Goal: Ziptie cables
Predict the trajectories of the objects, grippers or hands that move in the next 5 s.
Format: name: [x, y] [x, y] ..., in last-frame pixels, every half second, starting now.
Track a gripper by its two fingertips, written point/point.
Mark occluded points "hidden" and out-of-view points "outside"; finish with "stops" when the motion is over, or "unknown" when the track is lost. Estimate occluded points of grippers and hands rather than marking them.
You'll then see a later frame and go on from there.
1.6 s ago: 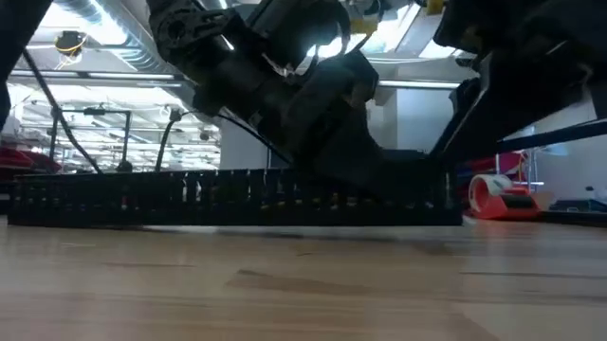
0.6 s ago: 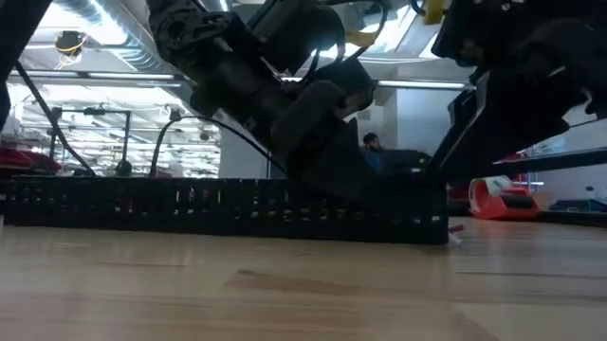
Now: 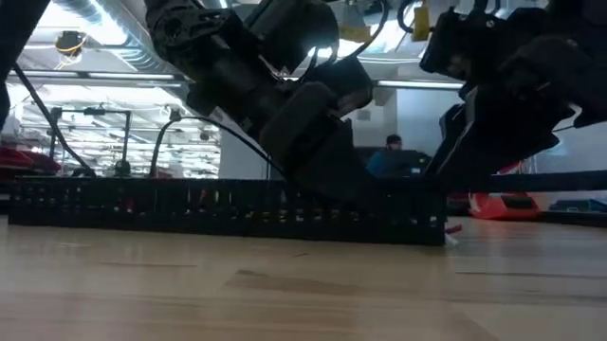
black slotted cable duct: [229, 208] [217, 208] [206, 207] [195, 207] [190, 207] [186, 207] [187, 207] [189, 207] [187, 207] stops
long black duct cover: [512, 183] [505, 186] [497, 190] [490, 192] [484, 188] [481, 185] [480, 184] [478, 184] [466, 184] [459, 185] [458, 186]
bundle of colored cables: [243, 214] [232, 213] [221, 213] [211, 212] [205, 213] [201, 213] stops
left gripper: [391, 217]/[389, 206] [382, 199]/[384, 187] [372, 181]/[379, 169] [362, 177]/[371, 165] [352, 198]/[362, 189] [316, 179]/[325, 171] [291, 179]/[299, 173] [287, 198]/[296, 191] [284, 205]/[294, 194] [279, 207]/[290, 195] [269, 194]/[277, 186]
right gripper: [425, 193]/[416, 184] [411, 194]/[404, 184] [397, 195]/[391, 185] [384, 195]/[380, 186] [374, 197]/[369, 187] [368, 195]/[364, 185] [369, 193]/[364, 185] [365, 194]/[361, 185] [343, 195]/[339, 185] [328, 196]/[325, 186] [326, 196]/[322, 186]

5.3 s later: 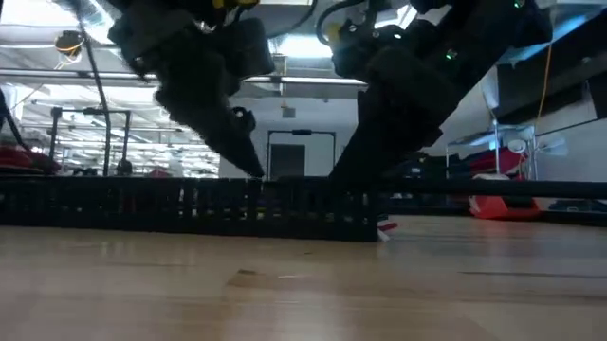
black slotted cable duct: [180, 207] [179, 207] [180, 207] [196, 206] [199, 206] [200, 207] [203, 207] stops
long black duct cover: [456, 188] [455, 188] [455, 188] [446, 185] stops
bundle of colored cables: [195, 212] [195, 212] [195, 212] [212, 212] [214, 211] [215, 211] stops
left gripper: [259, 177]/[265, 173] [263, 182]/[270, 178] [244, 207]/[255, 198] [252, 213]/[263, 203] [266, 210]/[275, 200] [237, 199]/[248, 192] [229, 202]/[242, 195] [222, 211]/[235, 201] [219, 217]/[232, 204] stops
right gripper: [324, 197]/[321, 188] [323, 197]/[319, 188] [322, 197]/[319, 188] [304, 196]/[300, 185] [300, 196]/[297, 186] [302, 197]/[298, 187] stops

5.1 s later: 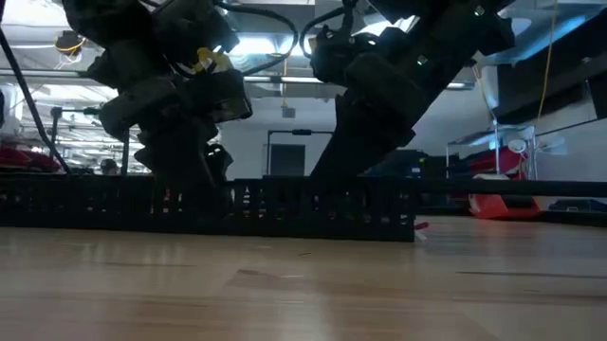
black slotted cable duct: [205, 207] [204, 207] [203, 206] [198, 206] [197, 207] [197, 207] [197, 207] [196, 207] [186, 207] [178, 207] [167, 194]
long black duct cover: [446, 187] [445, 187] [445, 187] [441, 187] [440, 187] [440, 187] [440, 187] [439, 187] [428, 184] [421, 183] [419, 190]
bundle of colored cables: [219, 212] [218, 212] [217, 212] [212, 212] [211, 212] [211, 212] [211, 212] [210, 212] [201, 213] [194, 213] [182, 201]
left gripper: [221, 217]/[232, 204] [219, 217]/[230, 204] [218, 217]/[228, 204] [217, 216]/[227, 204] [217, 216]/[227, 204] [218, 215]/[228, 204] [221, 215]/[232, 203] [227, 213]/[243, 202] [223, 210]/[240, 200] [222, 210]/[237, 199] [212, 201]/[230, 194]
right gripper: [306, 196]/[303, 187] [305, 196]/[302, 187] [305, 196]/[302, 187] [297, 196]/[293, 187] [295, 196]/[291, 187] [295, 196]/[291, 187] [295, 196]/[291, 187] [295, 196]/[291, 187] [272, 194]/[268, 184] [261, 193]/[257, 183] [262, 190]/[258, 180]

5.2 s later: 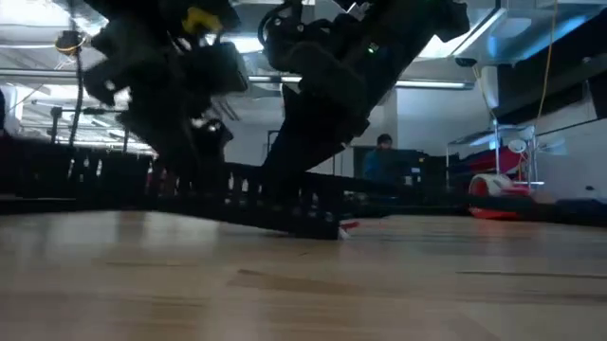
black slotted cable duct: [159, 186] [165, 206] [165, 206] [165, 206] [162, 204] [158, 202] [154, 199] [156, 202] stops
long black duct cover: [417, 194] [419, 187] [419, 187] [419, 187] [418, 185] [415, 182] [413, 179] [412, 181] [412, 184] stops
bundle of colored cables: [175, 193] [180, 212] [180, 212] [180, 212] [177, 211] [173, 208] [170, 206] [171, 209] stops
left gripper: [205, 195]/[224, 190] [228, 150]/[234, 145] [222, 164]/[229, 159] [216, 184]/[228, 179] [212, 196]/[227, 191] [214, 196]/[228, 190] [216, 196]/[230, 190] [216, 200]/[231, 191] [213, 200]/[229, 191] [202, 181]/[219, 179] [180, 171]/[200, 174]

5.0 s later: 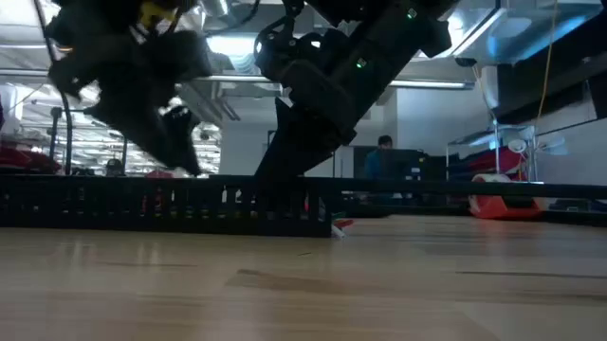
black slotted cable duct: [155, 205] [156, 206] [158, 206] [160, 205] [158, 203] [158, 201] [169, 204] [172, 206] [170, 206] stops
long black duct cover: [412, 187] [412, 187] [408, 185] [405, 182] [404, 182] [401, 184] stops
bundle of colored cables: [170, 211] [171, 212] [174, 213] [176, 213] [174, 211] [174, 210] [184, 211] [187, 212] [185, 212] stops
left gripper: [180, 171]/[200, 174] [163, 201]/[185, 195] [169, 210]/[191, 201] [174, 216]/[195, 205] [179, 213]/[198, 202] [197, 203]/[212, 194] [224, 192]/[235, 181] [228, 175]/[235, 167] [208, 179]/[217, 172] [183, 189]/[195, 182] [182, 180]/[193, 174]
right gripper: [253, 193]/[249, 184] [253, 193]/[249, 184] [248, 190]/[244, 181] [243, 187]/[239, 178] [241, 185]/[237, 176] [228, 183]/[225, 173] [228, 186]/[224, 177] [236, 191]/[233, 181] stops

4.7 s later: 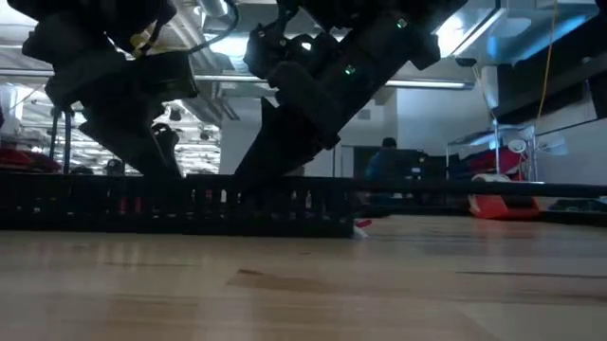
black slotted cable duct: [167, 206] [166, 206] [166, 206] [165, 206] [165, 206] [171, 205] [187, 205] stops
bundle of colored cables: [182, 212] [182, 212] [181, 212] [180, 212] [180, 212] [186, 212] [202, 212] stops
left gripper: [174, 193]/[186, 187] [188, 171]/[198, 166] [202, 149]/[209, 144] [167, 162]/[175, 158] [142, 174]/[174, 176] [143, 208]/[178, 202] [167, 206]/[188, 195] [168, 205]/[189, 194] [194, 168]/[201, 163] [206, 184]/[217, 179] [134, 163]/[162, 171]
right gripper: [231, 191]/[228, 182] [232, 191]/[228, 182] [232, 191]/[229, 182] [230, 192]/[226, 183] [230, 192]/[226, 183] [226, 191]/[222, 182] stops

